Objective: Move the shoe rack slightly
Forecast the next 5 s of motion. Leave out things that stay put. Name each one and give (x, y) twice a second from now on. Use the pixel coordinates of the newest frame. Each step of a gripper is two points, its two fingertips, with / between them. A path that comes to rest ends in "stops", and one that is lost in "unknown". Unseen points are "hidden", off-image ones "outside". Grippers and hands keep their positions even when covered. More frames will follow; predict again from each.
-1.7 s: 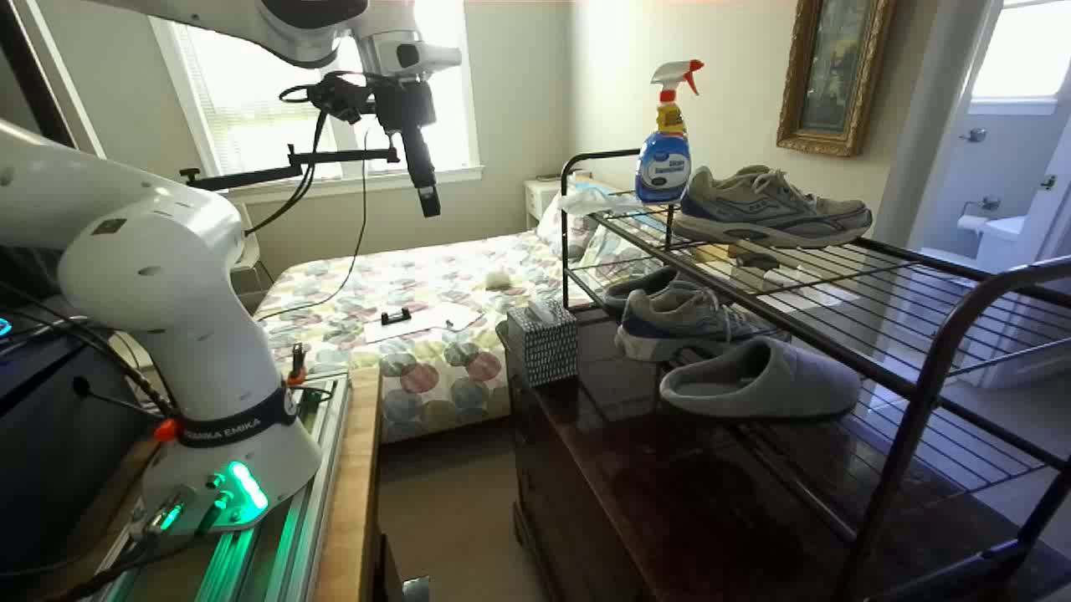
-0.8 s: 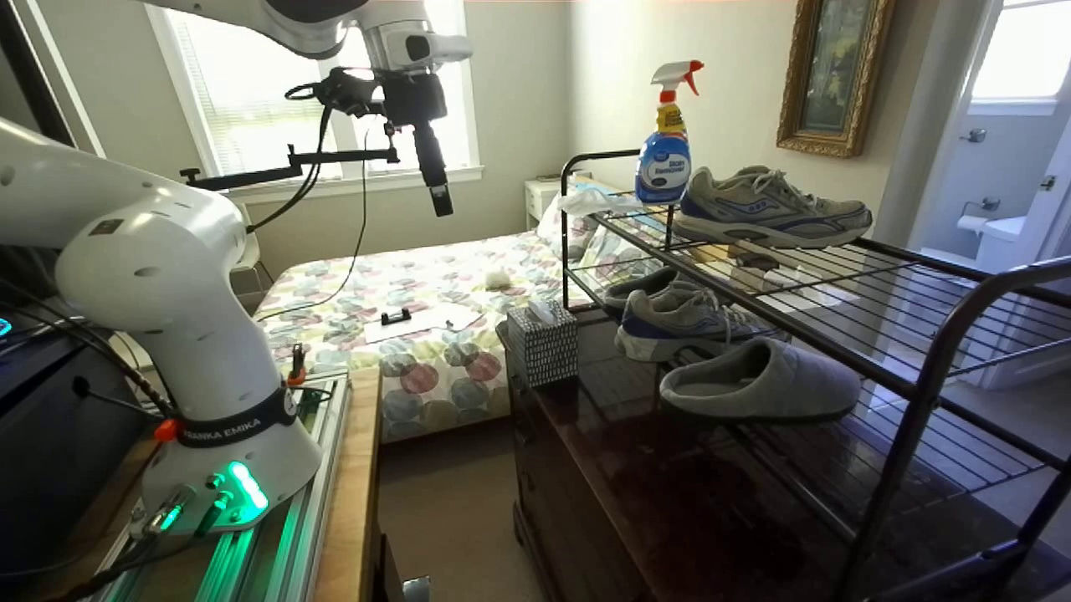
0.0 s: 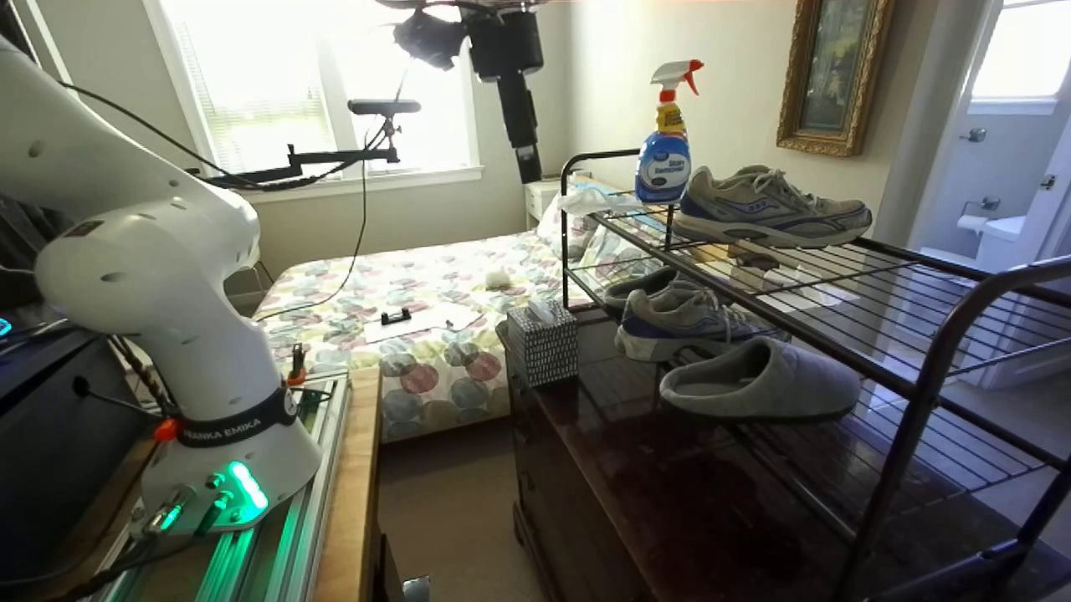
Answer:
gripper: (534, 181)/(537, 176) (551, 179)/(556, 174) (575, 208)/(599, 197) (601, 224)/(639, 210) (599, 237)/(650, 225) (631, 246)/(692, 238) (655, 265)/(716, 258) (656, 264)/(717, 258) (656, 264)/(717, 258) (665, 272)/(726, 264) (672, 285)/(731, 277)

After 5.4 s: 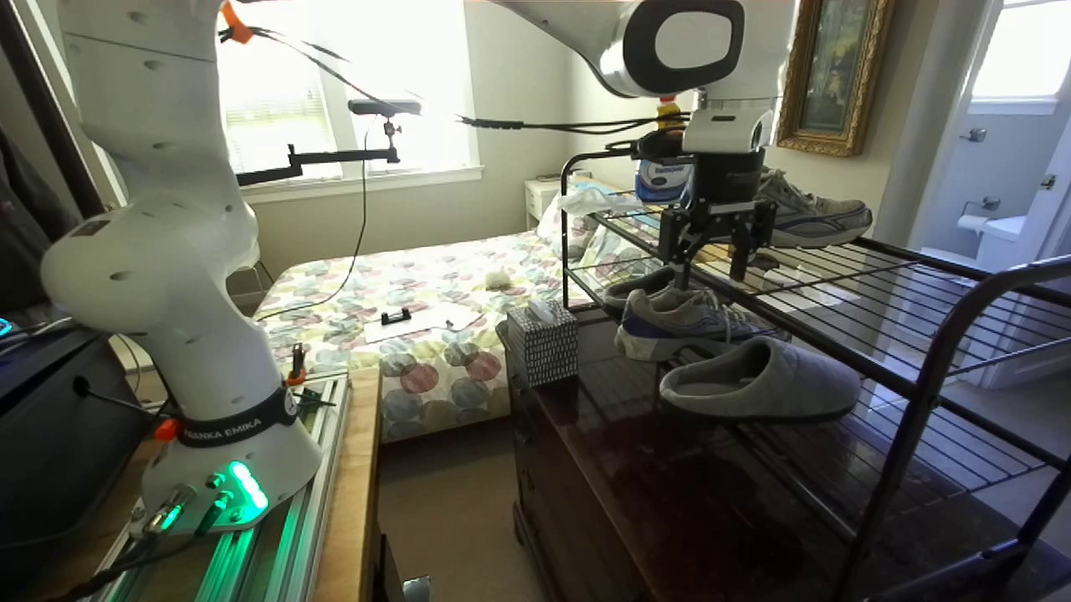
gripper: (684, 289)/(737, 281) (700, 294)/(730, 289) (701, 293)/(731, 288) (701, 293)/(730, 288) (703, 292)/(731, 288) (708, 291)/(736, 287) (715, 291)/(742, 287) (718, 292)/(745, 288) (720, 276)/(759, 269) (685, 221)/(727, 212) (616, 195)/(653, 184)

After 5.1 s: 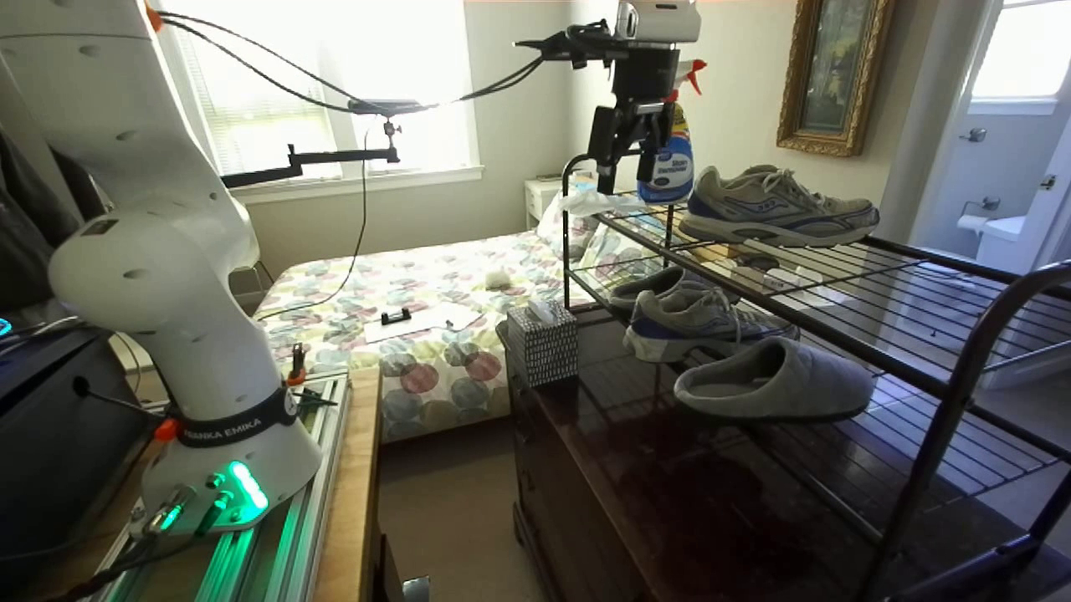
gripper: (608, 194)/(645, 184) (594, 215)/(626, 206) (609, 220)/(638, 211) (590, 216)/(625, 209) (596, 221)/(634, 215) (599, 222)/(639, 217) (598, 231)/(636, 226) (602, 235)/(636, 229) stops

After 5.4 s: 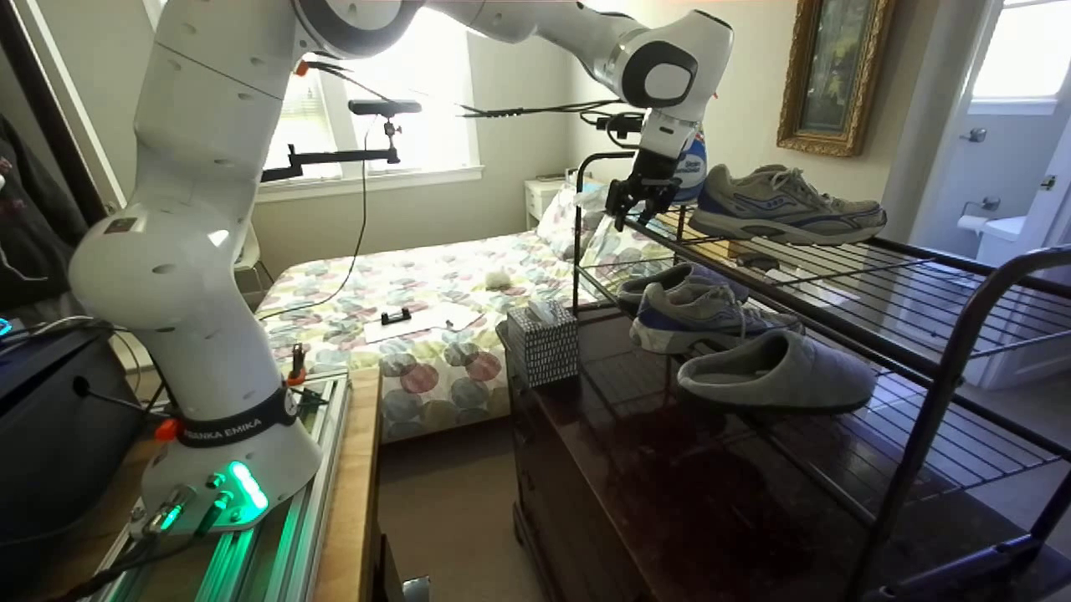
black metal shoe rack: (865, 351) (867, 346) (865, 348) (860, 349) (854, 350) (850, 351) stops
gripper: (619, 233)/(639, 232) (625, 232)/(645, 230) (623, 233)/(642, 230) (612, 240)/(629, 233) (606, 242)/(623, 233) (602, 242)/(618, 234) (594, 242)/(618, 231) (591, 238)/(617, 226) (593, 227)/(617, 222) (589, 200)/(629, 195) (565, 199)/(611, 202)

